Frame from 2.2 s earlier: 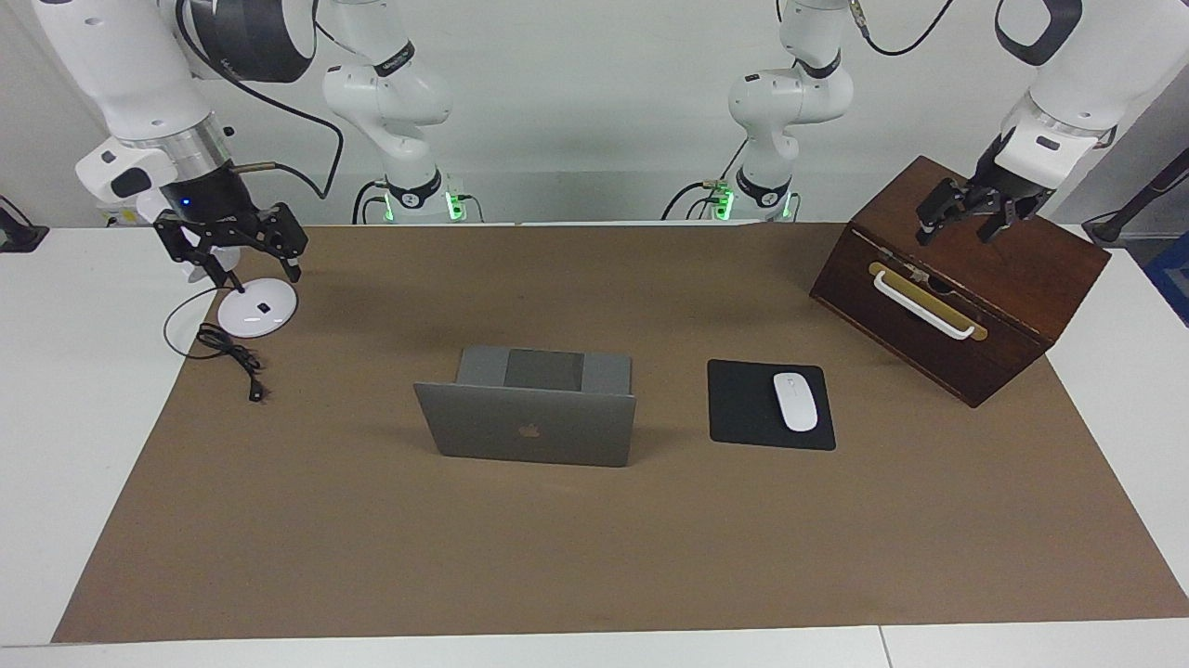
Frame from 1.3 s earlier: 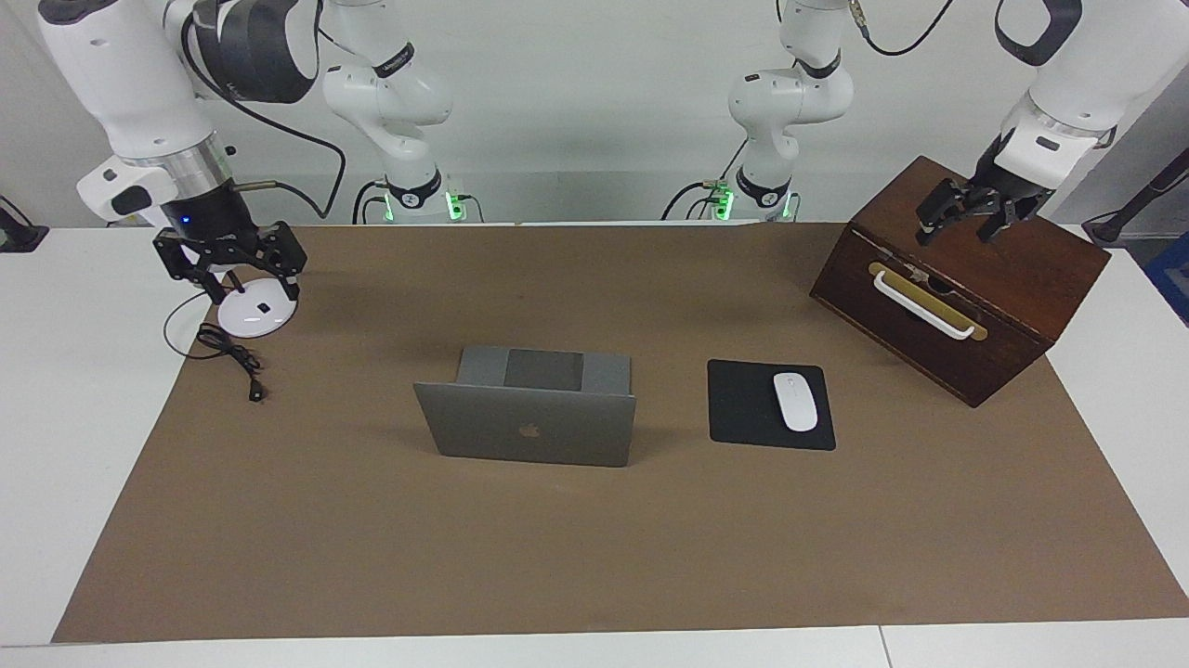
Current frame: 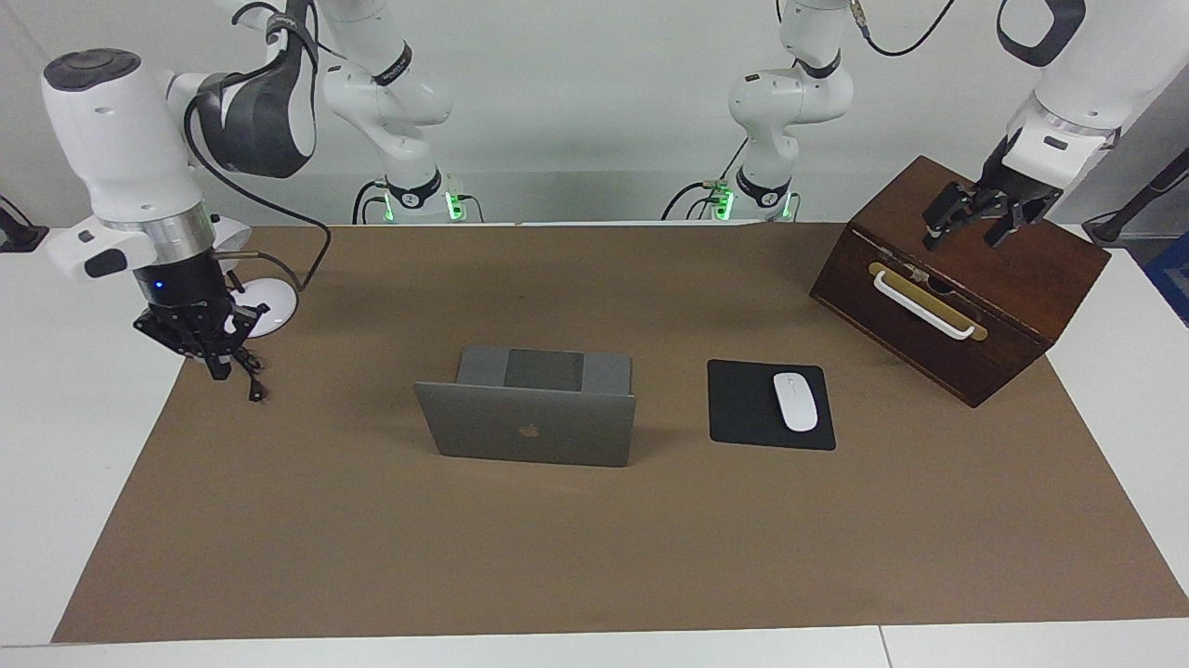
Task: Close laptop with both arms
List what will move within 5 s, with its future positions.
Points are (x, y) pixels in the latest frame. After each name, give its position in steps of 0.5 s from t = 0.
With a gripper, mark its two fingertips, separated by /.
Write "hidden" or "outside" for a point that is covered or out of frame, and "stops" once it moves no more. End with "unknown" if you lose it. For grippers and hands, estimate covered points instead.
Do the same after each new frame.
robot's left gripper: (933, 245)/(989, 241) (949, 252)/(970, 250) (962, 262)/(963, 262) (911, 296)/(912, 296) (839, 312)/(839, 312) (763, 322)/(763, 322) (700, 344)/(700, 344) (669, 358)/(669, 358) (650, 374)/(651, 375) (641, 378)/(642, 378) (639, 389)/(640, 389)
robot's right gripper: (219, 376)/(223, 376) (246, 462)/(246, 462) (397, 473)/(398, 473) (464, 453)/(464, 453) (502, 453)/(503, 453) (515, 461)/(515, 461) (515, 459)/(515, 459) stops

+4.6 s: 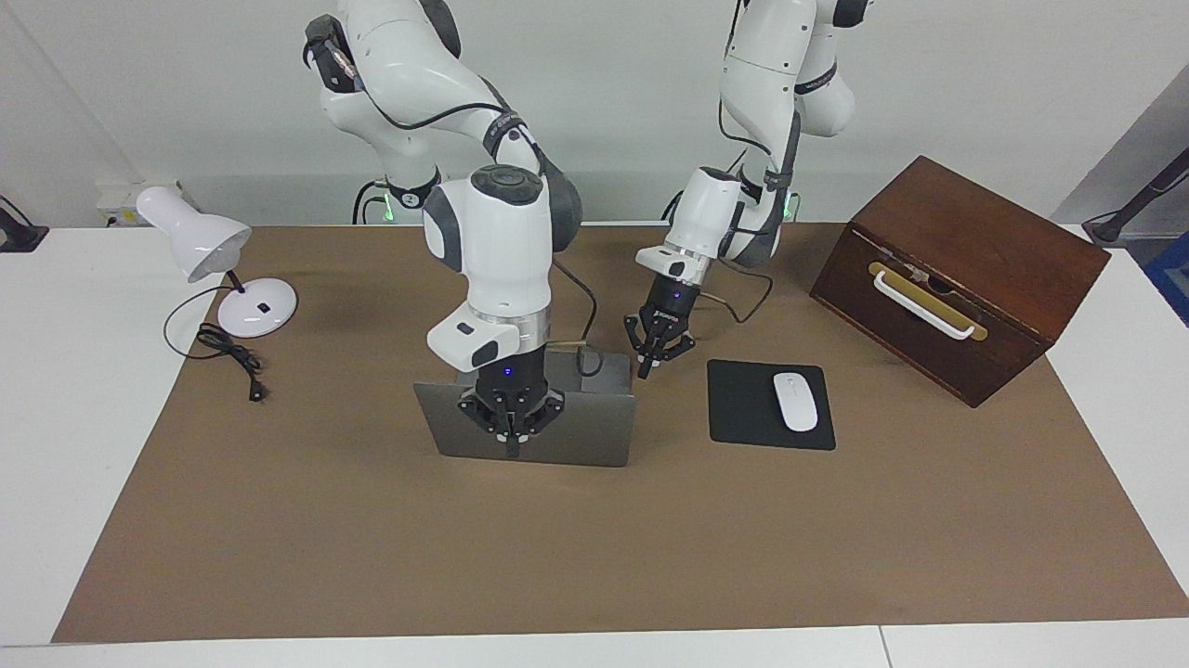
robot's left gripper: (642, 379)/(643, 379) (638, 390)/(639, 391) (637, 391)/(637, 391) (621, 383)/(622, 383) (618, 380)/(619, 381) (618, 376)/(618, 376) (617, 374)/(618, 374) stops
robot's right gripper: (512, 455)/(512, 455) (512, 451)/(513, 451) (510, 451)/(510, 451) (509, 451)/(509, 451) (507, 448)/(507, 448) (509, 444)/(510, 445) (509, 430)/(509, 430) (508, 390)/(509, 390) (492, 385)/(493, 385) (503, 393)/(503, 393) (515, 402)/(515, 402)

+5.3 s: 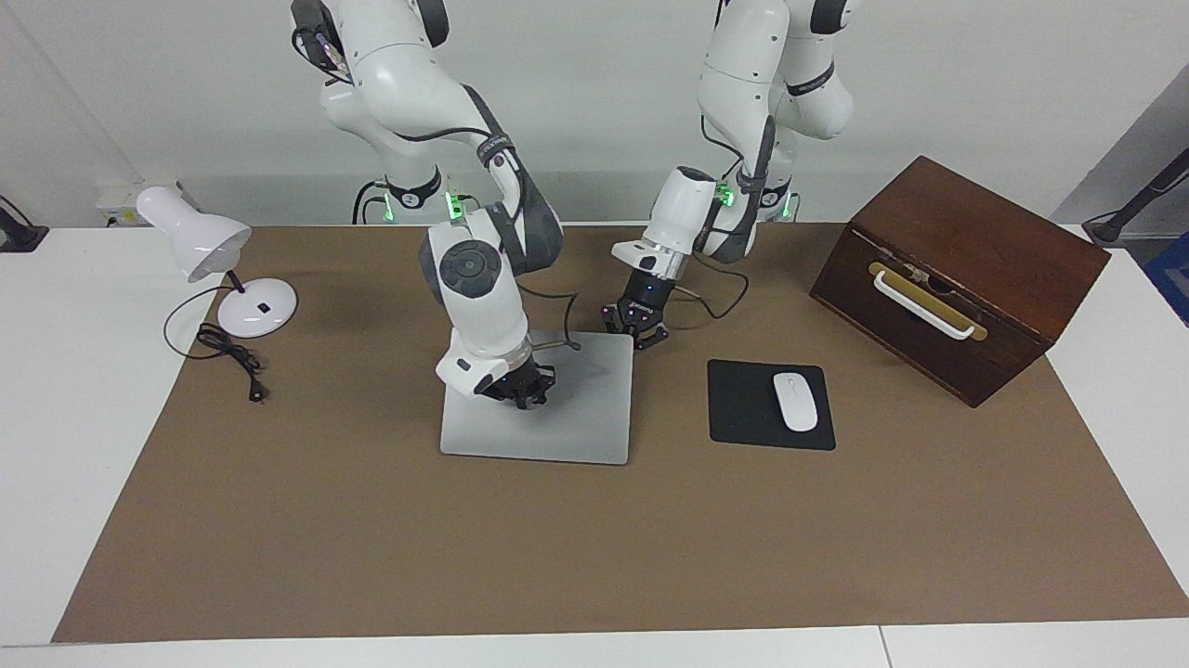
robot's left gripper: (617, 366)/(618, 366) (617, 366)/(618, 366) (617, 366)/(618, 366) (617, 366)/(618, 366) (618, 366)/(618, 366) (624, 363)/(624, 364) (649, 339)/(649, 339) (682, 302)/(683, 302) (746, 280)/(747, 280) (846, 269)/(865, 270) (886, 259)/(939, 256)
robot's right gripper: (522, 406)/(523, 406) (525, 411)/(525, 411) (525, 411)/(525, 411) (490, 394)/(490, 394) (275, 350)/(280, 350) (133, 305)/(194, 302) (168, 292)/(237, 293) (263, 295)/(333, 294) (256, 297)/(325, 297) (238, 296)/(307, 296) (238, 295)/(307, 295)

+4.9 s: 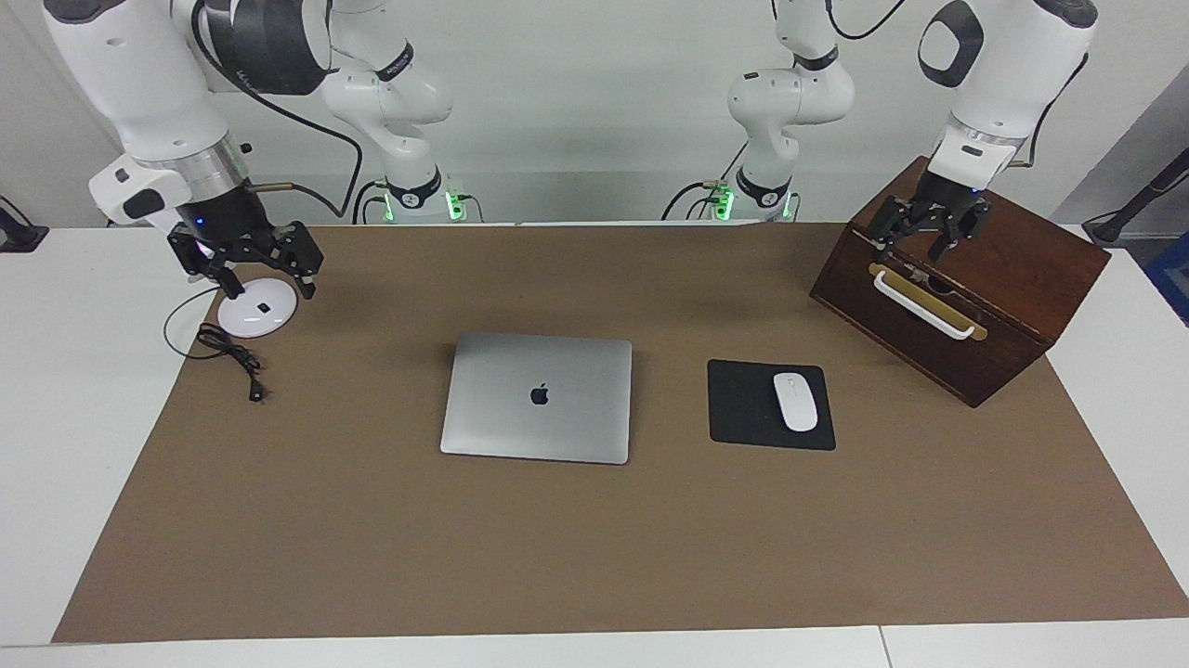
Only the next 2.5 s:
robot's left gripper: (881, 260)/(932, 258) (924, 250)/(978, 245) (945, 246)/(1001, 240) (929, 263)/(984, 257) stops

